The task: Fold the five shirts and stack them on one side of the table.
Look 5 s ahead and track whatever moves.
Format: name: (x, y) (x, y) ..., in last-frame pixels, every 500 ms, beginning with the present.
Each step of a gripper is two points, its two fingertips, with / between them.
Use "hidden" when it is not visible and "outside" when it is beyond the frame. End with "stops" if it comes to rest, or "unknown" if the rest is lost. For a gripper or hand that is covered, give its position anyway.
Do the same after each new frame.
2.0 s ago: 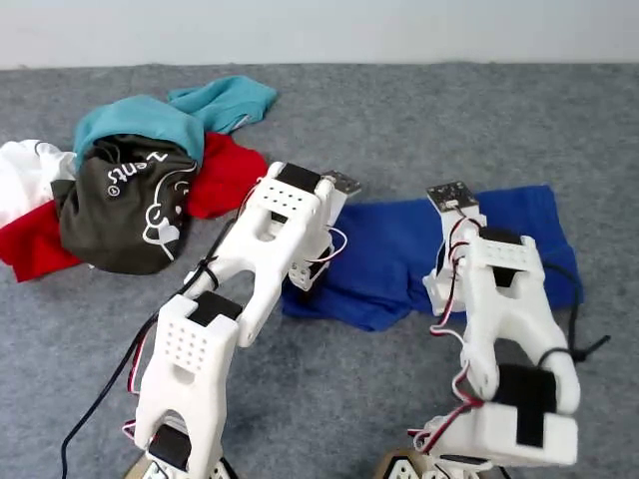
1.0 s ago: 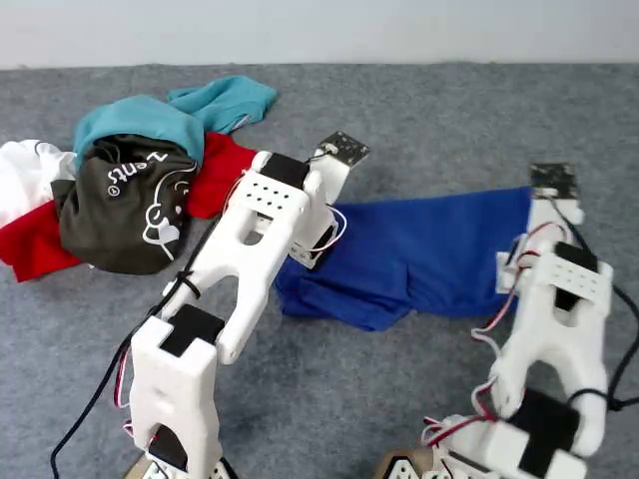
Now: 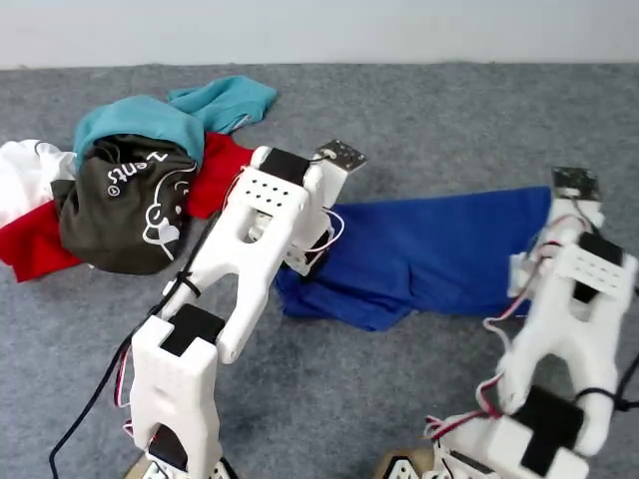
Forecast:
left gripper: (307, 276)/(300, 272) (304, 284)/(296, 280) (276, 270)/(267, 267) (244, 260)/(235, 257) (238, 258)/(229, 255) stops
right gripper: (525, 293)/(533, 295) (426, 301)/(434, 298) (372, 326)/(384, 317) (360, 336)/(379, 322) (355, 339)/(378, 324) (354, 337)/(373, 324) (359, 332)/(367, 326) (358, 325)/(365, 319) (363, 303)/(371, 298) (368, 281)/(376, 276) (394, 263)/(402, 259)

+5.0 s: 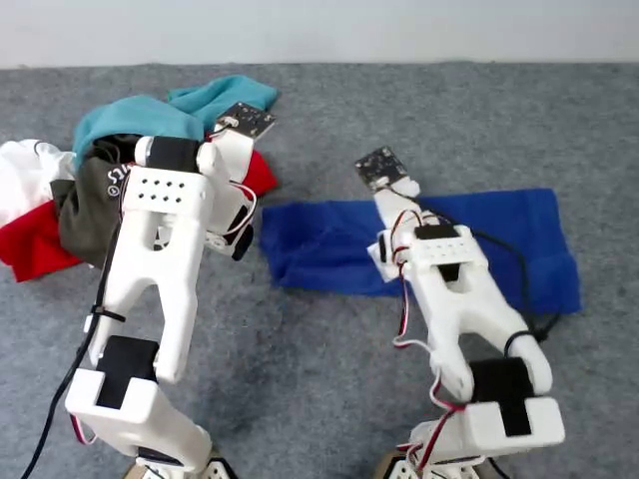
blue shirt: (427, 249) (427, 249) (427, 249) (427, 249) (427, 249) (427, 249) (427, 250) (425, 262) (422, 269) stops
left gripper: (238, 258)/(229, 255) (238, 258)/(229, 255) (272, 302)/(260, 295) (299, 289)/(272, 276) (299, 293)/(275, 279) (299, 296)/(279, 281) (294, 297)/(282, 287) (284, 296)/(277, 290) (281, 307)/(274, 300) (283, 311)/(272, 302) (285, 305)/(262, 292)
right gripper: (394, 263)/(402, 259) (392, 249)/(410, 241) (432, 259)/(451, 257) (529, 282)/(550, 285) (538, 296)/(559, 299) (546, 309)/(567, 313) (554, 309)/(565, 312) (562, 328)/(569, 330) (561, 332)/(568, 334) (563, 335)/(574, 338) (572, 325)/(590, 330)

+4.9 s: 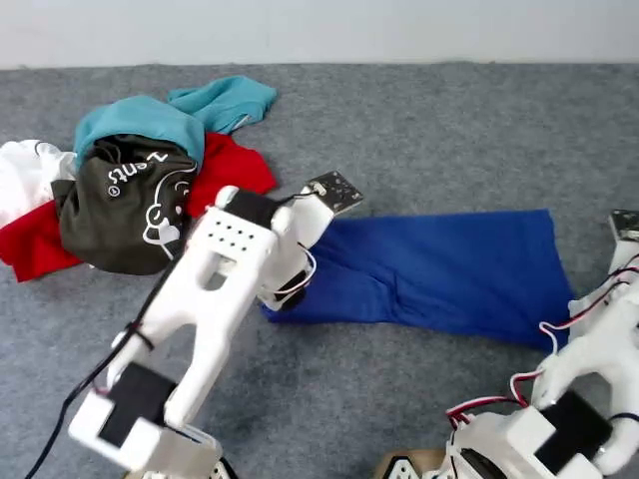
blue shirt: (420, 272) (420, 272) (420, 272) (416, 272) (401, 270) (376, 268) (350, 266) (329, 265) (328, 267) stops
left gripper: (287, 307)/(264, 294) (279, 294)/(256, 282) (272, 281)/(249, 269) (265, 279)/(242, 268) (239, 270)/(215, 263) (218, 268)/(193, 262) (198, 266)/(172, 263) (183, 265)/(156, 263) (173, 265)/(147, 264) (134, 265)/(108, 268) (126, 265)/(102, 268)
right gripper: (576, 329)/(594, 334) (554, 307)/(573, 311) (532, 284)/(551, 288) (527, 278)/(535, 279) (476, 262)/(484, 260) (411, 257)/(419, 254) (343, 256)/(350, 251) (284, 258)/(291, 252) (263, 272)/(272, 264) (251, 275)/(264, 262) (265, 273)/(280, 259)

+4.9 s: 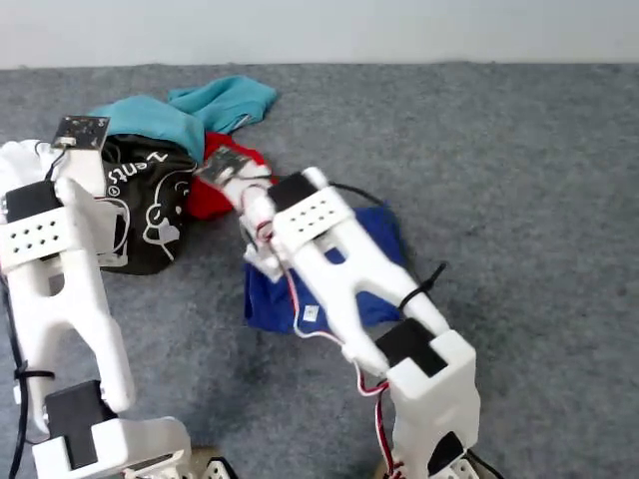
left gripper: (126, 265)/(102, 268) (126, 265)/(102, 268) (126, 265)/(102, 268) (126, 265)/(102, 268) (126, 265)/(102, 268) (122, 261)/(97, 264) (115, 252)/(90, 255) (112, 248)/(86, 251) (113, 250)/(87, 253) (114, 250)/(88, 253) (116, 254)/(91, 257)
right gripper: (268, 269)/(283, 255) (255, 286)/(270, 272) (254, 295)/(267, 283) (260, 300)/(270, 290) (259, 317)/(267, 309) (255, 327)/(262, 319) (251, 315)/(258, 307) (265, 309)/(272, 301) (282, 340)/(290, 333) (289, 336)/(297, 328) (312, 314)/(331, 301)

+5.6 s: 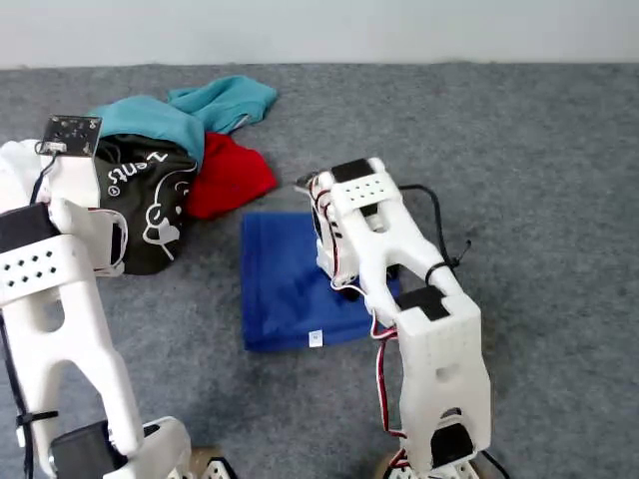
blue shirt: (321, 278) (321, 278) (339, 256) (402, 209) (482, 194) (542, 209) (551, 216) stops
right gripper: (349, 296)/(390, 273) (350, 295)/(379, 278) (375, 265)/(386, 260) (439, 219)/(448, 219) (509, 220)/(518, 223) (559, 240)/(567, 245) (564, 247)/(574, 253) (590, 250)/(609, 263) (602, 246)/(621, 261) (600, 234)/(619, 247) (588, 209)/(606, 221)

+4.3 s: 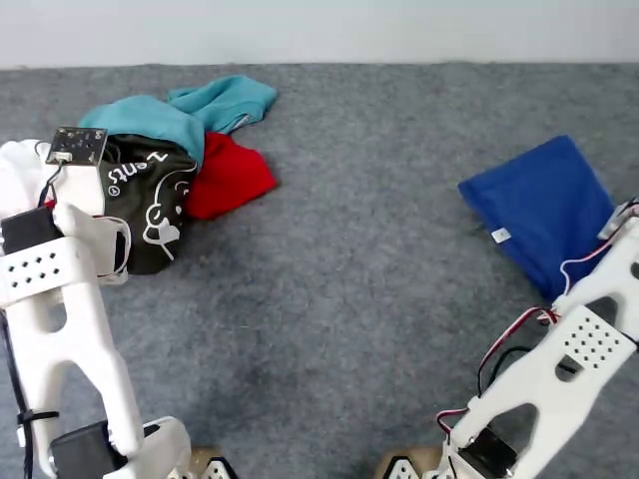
dark shirt with white print: (127, 203) (127, 203) (127, 203) (127, 203) (127, 203) (127, 203) (127, 203) (128, 205) (138, 196) (203, 233) (275, 292)
left gripper: (125, 267)/(101, 271) (125, 267)/(101, 271) (125, 267)/(101, 271) (129, 272)/(103, 276) (136, 281)/(106, 285) (143, 291)/(109, 294) (149, 266)/(114, 269) (142, 244)/(122, 243) (152, 226)/(143, 224) (196, 246)/(187, 243) (227, 288)/(217, 283)
right gripper: (605, 243)/(624, 257) (593, 219)/(611, 231) (556, 197)/(574, 206) (468, 204)/(488, 206) (417, 213)/(436, 210) (376, 184)/(395, 178) (347, 228)/(366, 219) (394, 274)/(413, 263) (411, 287)/(431, 275) (411, 295)/(431, 283) (410, 305)/(431, 292)

